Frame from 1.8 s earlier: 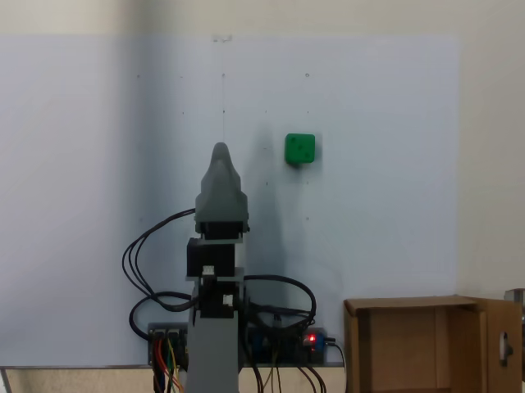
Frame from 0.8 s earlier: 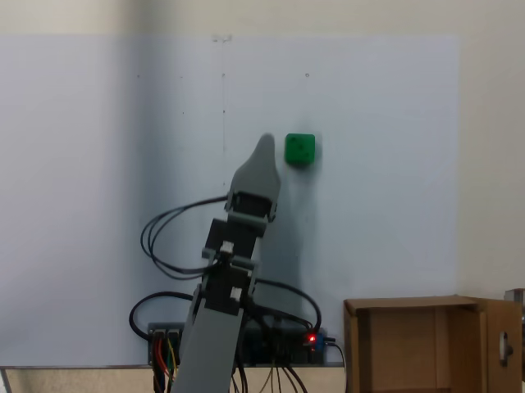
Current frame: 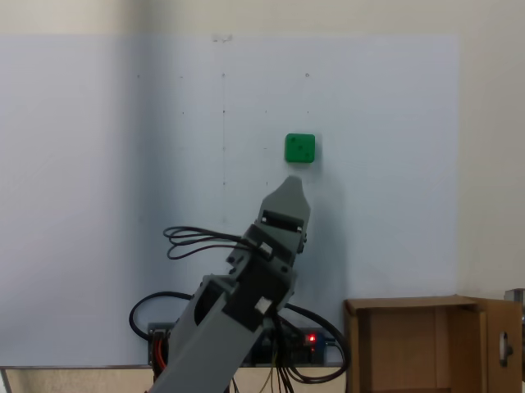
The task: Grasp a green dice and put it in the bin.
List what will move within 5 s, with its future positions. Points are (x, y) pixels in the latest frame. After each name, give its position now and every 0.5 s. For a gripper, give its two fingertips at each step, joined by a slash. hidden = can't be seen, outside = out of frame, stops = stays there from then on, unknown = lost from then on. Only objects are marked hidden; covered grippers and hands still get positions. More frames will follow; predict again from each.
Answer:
gripper: (294, 180)/(282, 221) (299, 181)/(289, 226) (303, 157)/(296, 204) (292, 128)/(291, 177) (301, 121)/(299, 168) (308, 121)/(298, 167) (306, 123)/(296, 166) (309, 122)/(299, 166) (308, 119)/(298, 162) (306, 116)/(297, 158) (303, 121)/(294, 162)

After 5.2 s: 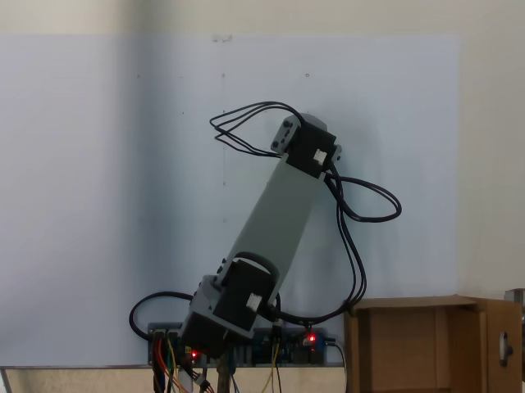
green dice: hidden hidden hidden hidden hidden hidden hidden (432, 353) (427, 355) (424, 351) (422, 345)
gripper: (299, 125)/(291, 166) (302, 122)/(293, 161) (298, 133)/(292, 163) (298, 145)/(293, 165) (311, 141)/(305, 163) (348, 149)/(337, 171) (420, 209)/(400, 225) (469, 333)/(443, 335) (459, 356)/(434, 355) (454, 353)/(429, 353) (471, 356)/(430, 355)

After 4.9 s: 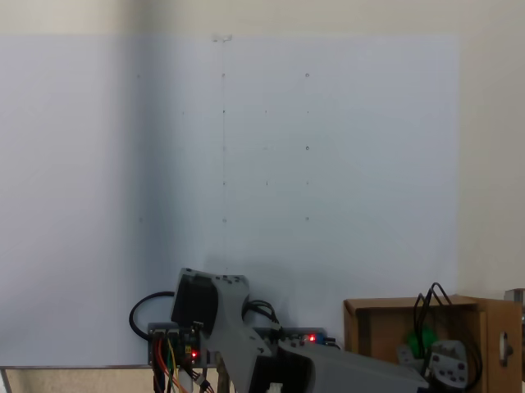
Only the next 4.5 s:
gripper: (466, 353)/(427, 353) (510, 360)/(461, 351) (453, 153)/(405, 180) (304, 78)/(288, 120) (227, 97)/(227, 131) (226, 95)/(228, 121) (226, 103)/(228, 118) (234, 126)/(236, 132) (222, 144)/(226, 138) (222, 145)/(225, 140)

